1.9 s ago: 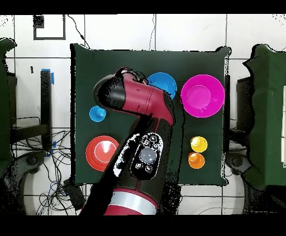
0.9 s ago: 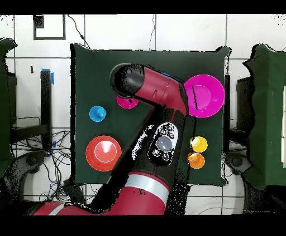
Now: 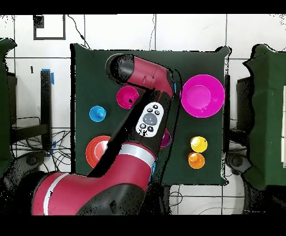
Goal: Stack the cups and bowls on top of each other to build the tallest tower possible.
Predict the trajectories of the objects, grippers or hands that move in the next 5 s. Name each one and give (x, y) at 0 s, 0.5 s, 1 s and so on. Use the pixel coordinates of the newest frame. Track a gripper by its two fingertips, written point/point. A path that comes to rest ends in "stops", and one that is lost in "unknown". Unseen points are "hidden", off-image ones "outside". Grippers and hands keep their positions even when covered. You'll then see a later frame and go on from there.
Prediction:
gripper: (136, 70)/(141, 77) (136, 72)/(141, 79) (135, 80)/(139, 87) (139, 69)/(144, 77) (143, 58)/(148, 68) (128, 73)/(133, 81) (123, 82)/(128, 90) (124, 85)/(129, 93) (129, 89)/(133, 98) (131, 91)/(135, 99) (137, 92)/(141, 100)

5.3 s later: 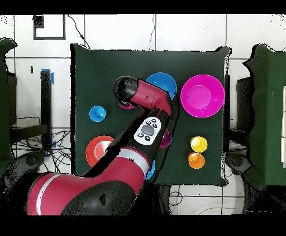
gripper: (140, 95)/(144, 103) (140, 102)/(144, 109) (139, 101)/(142, 108) (138, 94)/(142, 102) (135, 81)/(140, 91) (120, 77)/(125, 86) (114, 80)/(119, 88) (115, 83)/(120, 92) (118, 88)/(122, 96) (125, 95)/(129, 103) (129, 103)/(133, 110)

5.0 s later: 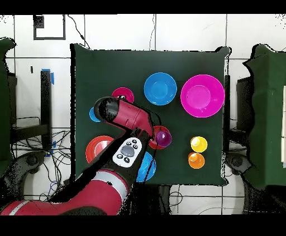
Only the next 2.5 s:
pink cup: (123, 98) (123, 101) (121, 103) (119, 99) (121, 94) (123, 86)
gripper: (129, 103)/(133, 110) (127, 106)/(130, 113) (124, 105)/(127, 112) (124, 99)/(127, 106) (125, 98)/(128, 103) (128, 95)/(128, 95)

